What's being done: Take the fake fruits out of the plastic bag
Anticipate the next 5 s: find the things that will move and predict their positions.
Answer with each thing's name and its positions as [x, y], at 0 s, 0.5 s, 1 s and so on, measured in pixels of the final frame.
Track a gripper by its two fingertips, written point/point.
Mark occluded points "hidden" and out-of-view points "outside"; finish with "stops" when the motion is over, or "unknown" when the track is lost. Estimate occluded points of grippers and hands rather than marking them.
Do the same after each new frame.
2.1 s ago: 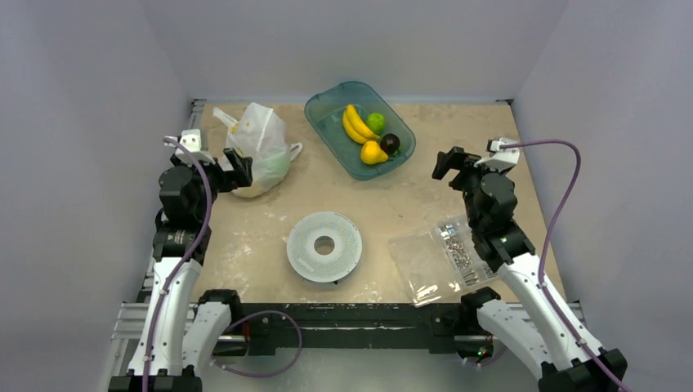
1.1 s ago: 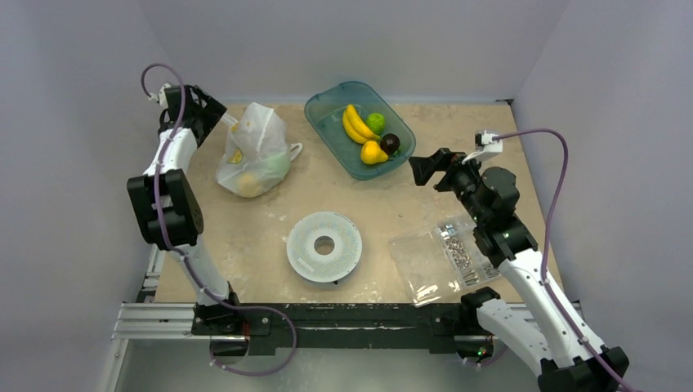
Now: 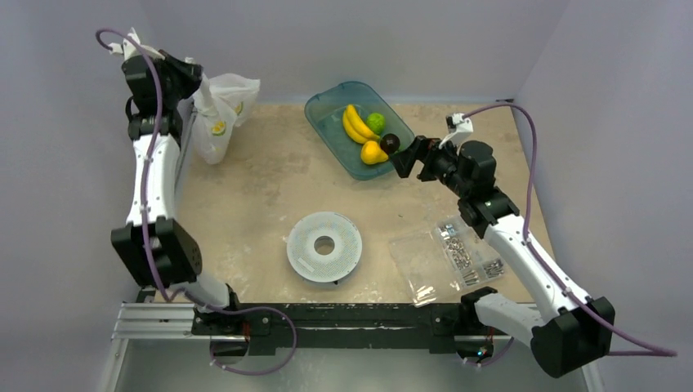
white plastic bag with lemon print: [222, 114] [242, 177] [254, 194] [248, 197] [245, 199] [245, 200] stops
robot's left gripper: [199, 67]/[199, 67] [253, 175]/[253, 175] [248, 212]/[267, 202] [187, 195]/[220, 177] [209, 189]/[234, 177] [214, 200]/[237, 188] [233, 203]/[238, 201] [238, 201]/[239, 200] [239, 200]/[239, 200] [237, 197]/[237, 197] [225, 193]/[225, 193]
robot's right gripper: [389, 156]/[414, 155] [330, 185]/[353, 178] [296, 190]/[321, 181] [245, 180]/[269, 177] [251, 219]/[262, 216] [256, 218]/[271, 214] [242, 209]/[261, 202] [237, 217]/[257, 206] [242, 202]/[258, 196] [249, 205]/[249, 205] [279, 199]/[279, 199]

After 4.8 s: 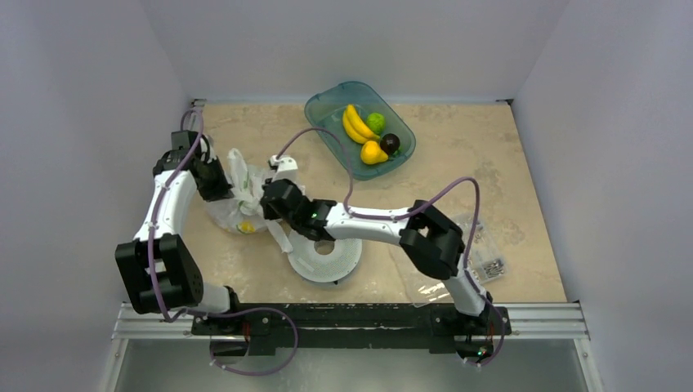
white plastic bag with lemon print: [248, 200] [254, 199] [255, 199] [257, 199] [258, 198] [255, 198] [262, 197] [268, 196] stops
robot's left gripper: [232, 196]/[232, 196] [221, 193]/[221, 193] [225, 195]/[225, 195] [227, 195]/[227, 195] [229, 194]/[229, 194] [229, 194]/[229, 194] [227, 195]/[227, 195] [235, 179]/[254, 175] [255, 190]/[272, 191] [252, 187]/[252, 187] [254, 183]/[254, 183]
robot's right gripper: [262, 200]/[262, 200] [291, 198]/[291, 198] [276, 186]/[298, 180] [272, 219]/[285, 198] [263, 206]/[273, 189] [269, 193]/[269, 193] [302, 178]/[302, 178] [292, 184]/[292, 184] [293, 186]/[293, 186] [308, 181]/[311, 181] [275, 183]/[294, 165]

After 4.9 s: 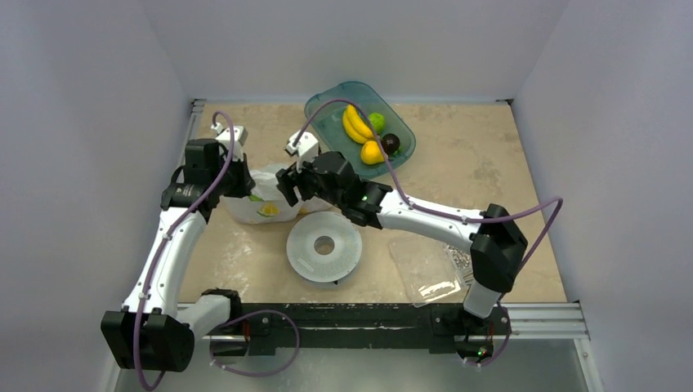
white plastic bag with lemon print: [271, 195] [269, 196] [277, 185] [276, 186] [276, 189] [274, 191] [271, 191] [271, 184] [265, 172] [262, 179] [259, 189]
robot's left gripper: [254, 183]/[254, 183] [254, 184]/[254, 184] [223, 179]/[223, 179] [214, 180]/[235, 176] [223, 170]/[255, 171] [238, 158]/[238, 158] [237, 164]/[237, 164] [230, 165]/[230, 165] [193, 162]/[193, 162] [185, 159]/[185, 159] [210, 196]/[210, 196]
robot's right gripper: [279, 184]/[297, 168] [277, 186]/[290, 172] [306, 160]/[306, 160] [307, 164]/[307, 164] [309, 170]/[310, 169] [285, 174]/[304, 163] [258, 181]/[283, 155] [265, 161]/[266, 159] [250, 101]/[250, 101] [232, 107]/[260, 89] [247, 136]/[275, 113]

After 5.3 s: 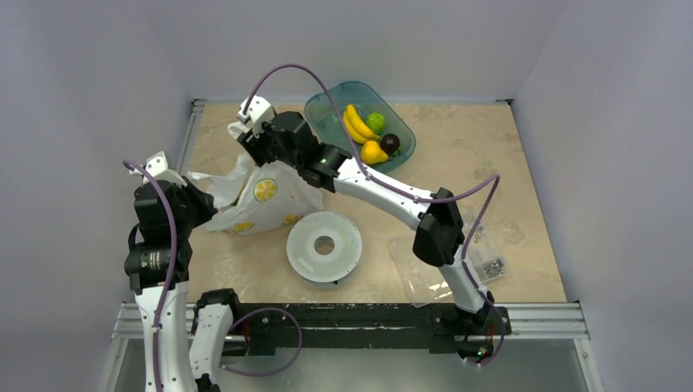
white plastic bag with lemon print: [258, 196] [248, 168] [247, 159] [265, 192] [265, 188] [265, 185] [265, 187] [252, 181] [230, 168] [241, 175] [255, 196]
red apple: hidden hidden hidden hidden hidden hidden hidden hidden [241, 165] [254, 166] [277, 178]
red grape bunch: hidden hidden hidden [253, 210] [252, 211] [250, 212] [257, 210] hidden hidden [250, 193] [259, 205]
green pear: hidden hidden hidden [264, 180] [262, 178] [260, 176] [264, 180] [256, 180] [237, 175] [249, 178] hidden
robot's left gripper: [211, 197]/[211, 197] [168, 152]/[168, 152] [187, 185]/[187, 185] [212, 224]/[213, 223] [202, 234]/[223, 219] [175, 171]/[209, 163] [226, 161]/[255, 159] [244, 174]/[247, 174] [195, 147]/[195, 147] [226, 173]/[226, 173] [228, 213]/[255, 204]
robot's right gripper: [246, 144]/[258, 132] [234, 90]/[234, 90] [248, 75]/[249, 74] [287, 160]/[318, 148] [291, 188]/[320, 189] [259, 190]/[290, 192] [269, 193]/[287, 195] [302, 200]/[302, 200] [260, 144]/[260, 144] [274, 180]/[274, 180] [287, 214]/[294, 214]

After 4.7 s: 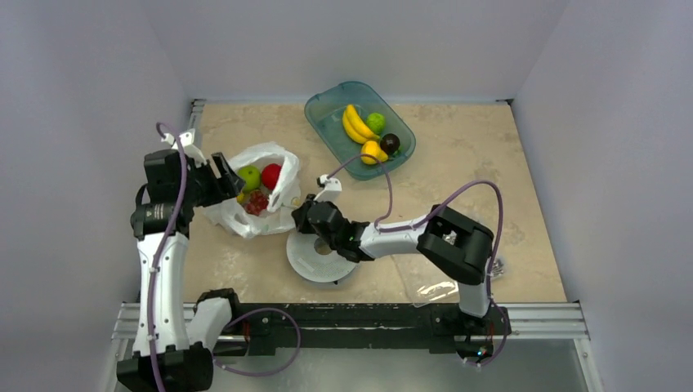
white plastic bag with lemon print: [252, 192] [258, 199] [255, 201] [256, 199] [258, 197] [265, 193] [274, 190] stops
robot's left gripper: [222, 189]/[243, 183] [234, 229]/[257, 222] [226, 247]/[254, 234] [220, 242]/[247, 230] [240, 226]/[240, 226] [236, 215]/[236, 215] [240, 211]/[240, 211] [245, 213]/[252, 212] [238, 231]/[258, 225] [251, 228]/[251, 228] [243, 231]/[243, 231]
robot's right gripper: [292, 212]/[292, 212] [284, 213]/[303, 211] [275, 208]/[303, 196] [258, 194]/[288, 197] [280, 201]/[286, 201] [328, 176]/[328, 176] [355, 182]/[355, 182] [336, 173]/[360, 160] [301, 196]/[317, 185] [290, 213]/[295, 210] [315, 208]/[319, 206]

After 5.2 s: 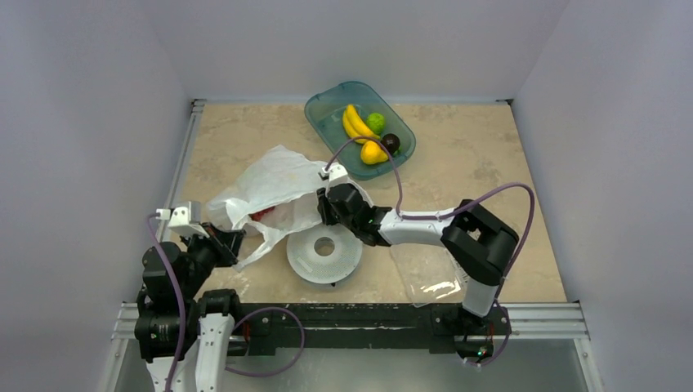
white plastic bag with lemon print: [276, 195] [273, 194] [269, 192] [262, 189] [258, 191] [261, 192] [262, 202] [263, 210] stops
red grape bunch: [260, 212] [260, 209] [259, 206] [256, 204] [252, 202] [253, 205] [254, 205] [253, 207] [247, 219] [242, 221] [240, 221]
robot's left gripper: [244, 230]/[244, 230] [247, 229]/[247, 229] [249, 229]/[249, 229] [251, 230]/[251, 230] [251, 230]/[251, 230] [249, 229]/[249, 229] [245, 232]/[245, 232] [207, 242]/[241, 230] [210, 223]/[244, 215] [215, 224]/[231, 222] [225, 218]/[225, 218]
robot's right gripper: [318, 208]/[322, 206] [284, 198]/[293, 194] [263, 184]/[286, 176] [245, 173]/[272, 166] [249, 177]/[259, 174] [265, 164]/[265, 164] [254, 206]/[258, 203] [245, 264]/[247, 260] [248, 226]/[257, 221] [244, 224]/[254, 219] [235, 219]/[239, 217]

